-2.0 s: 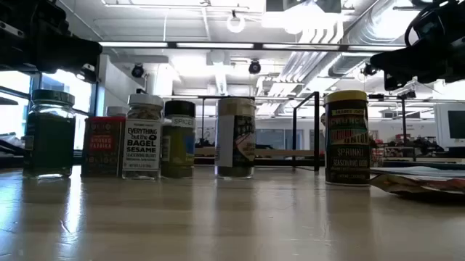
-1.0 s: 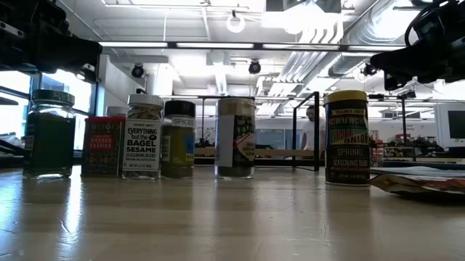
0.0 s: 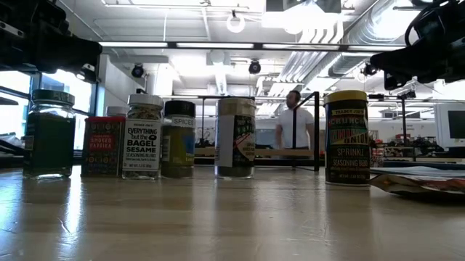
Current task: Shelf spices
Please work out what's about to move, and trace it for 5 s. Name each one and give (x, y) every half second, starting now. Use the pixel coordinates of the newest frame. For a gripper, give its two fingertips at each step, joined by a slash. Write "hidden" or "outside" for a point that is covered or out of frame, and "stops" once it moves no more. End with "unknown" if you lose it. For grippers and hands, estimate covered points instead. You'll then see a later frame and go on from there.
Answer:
yellow-lidded onion seasoning canister: (347, 138) (347, 138) (347, 138) (347, 138) (347, 138) (347, 138) (347, 138) (346, 138) (342, 134) (319, 106) (272, 48)
robot's left gripper: (101, 48)/(101, 47) (106, 46)/(106, 46) (107, 29)/(106, 29) (112, 29)/(112, 29) (113, 30)/(113, 30) (114, 34)/(113, 33) stops
robot's right gripper: (371, 61)/(371, 61) outside outside outside outside/(328, 22) (348, 74)/(329, 90) (355, 98)/(334, 111) (348, 101)/(329, 114) (349, 108)/(335, 116) (314, 64)/(306, 72) (274, 32)/(276, 38)

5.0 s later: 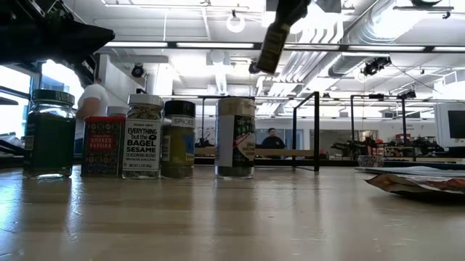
yellow-lidded onion seasoning canister: (272, 48) (274, 100) (278, 123) (279, 128) (281, 131) stops
robot's right gripper: (274, 32)/(276, 38) (272, 87)/(275, 90) (274, 110)/(276, 114) (276, 118)/(277, 122) (278, 122)/(280, 125) (278, 123)/(280, 125) (280, 124)/(282, 127) (278, 123)/(280, 126) (272, 115)/(274, 118) (266, 76)/(265, 80) outside

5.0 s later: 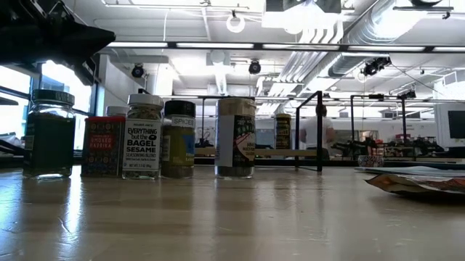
black-lidded orange spice jar: hidden hidden hidden hidden hidden (443, 88) (286, 44) (257, 93) (259, 123) (262, 131) (262, 131)
robot's right gripper: outside (447, 32)/(420, 48) outside outside outside outside/(463, 101) (275, 24)/(275, 34) (242, 82)/(249, 86) (254, 119)/(263, 121) (255, 126)/(264, 127) (253, 125)/(264, 127)

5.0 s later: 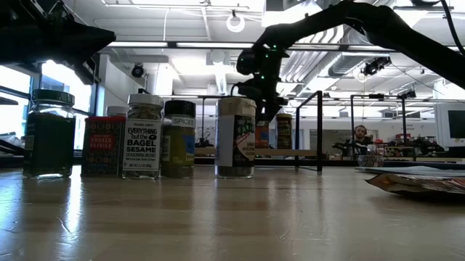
orange taco seasoning packet: (429, 186) (429, 186) (429, 186) (429, 186) (429, 186) (429, 186) (417, 186) (405, 187) (393, 180) (351, 89) (318, 52)
robot's left gripper: (116, 37)/(116, 36) (116, 37)/(116, 36) (113, 33)/(113, 33) (110, 30)/(110, 30) (110, 32)/(110, 31) (111, 31)/(111, 31) (111, 31)/(111, 31) (111, 31)/(111, 31) (112, 31)/(111, 31) (118, 23)/(118, 22) (170, 1)/(170, 1)
robot's right gripper: (253, 125)/(264, 127) (253, 106)/(263, 105) (250, 54)/(252, 55) outside/(273, 10) (427, 83)/(413, 89) outside outside/(457, 190) outside/(463, 213) (442, 190)/(441, 189) (380, 59)/(380, 59) (340, 28)/(340, 28)

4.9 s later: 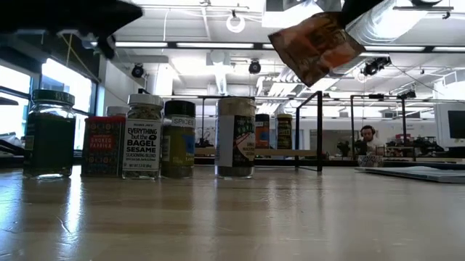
orange taco seasoning packet: (317, 46) (321, 73) (318, 74) (316, 78) (314, 79) (300, 64) (289, 69) (279, 75) (279, 89) (285, 109) (291, 127)
robot's left gripper: (150, 9)/(150, 9) outside (320, 57)/(333, 40) (331, 52)/(339, 38) (331, 53)/(331, 53) (317, 23)/(317, 23) (314, 22)/(314, 21) (224, 35)/(229, 33) (177, 23)/(182, 23) (172, 12)/(178, 12) (173, 12)/(179, 11)
robot's right gripper: (342, 24)/(342, 24) (343, 45)/(343, 45) (340, 45)/(340, 45) (337, 43)/(337, 43) (342, 41)/(338, 42) (342, 22)/(334, 28) (315, 28)/(314, 29) (283, 39)/(283, 39) (277, 91)/(277, 91) (282, 108)/(282, 108) (288, 110)/(288, 110)

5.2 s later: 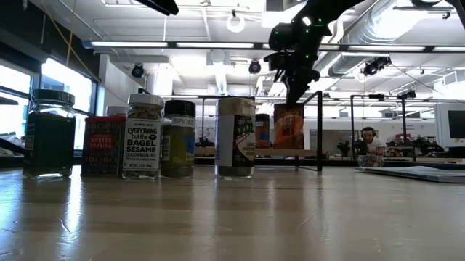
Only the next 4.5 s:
tan-lidded glass spice jar: (235, 138) (235, 138) (235, 138) (235, 138) (235, 138) (237, 138) (240, 138) (248, 139) (249, 140) (251, 141)
robot's left gripper: (173, 12)/(179, 11) (173, 12)/(179, 11) (173, 12)/(179, 11) (172, 11)/(178, 10) (183, 22)/(191, 22) (259, 68)/(266, 65) (238, 102)/(241, 101) (259, 92)/(258, 93) (244, 93)/(249, 88) (249, 108)/(261, 101)
robot's right gripper: (287, 110)/(287, 110) (288, 110)/(286, 110) (287, 106)/(284, 105) (286, 74)/(284, 74) (323, 63)/(316, 65) (315, 50)/(310, 57) (313, 51)/(310, 57) (312, 51)/(310, 57) (313, 51)/(310, 58) (290, 115)/(295, 117)

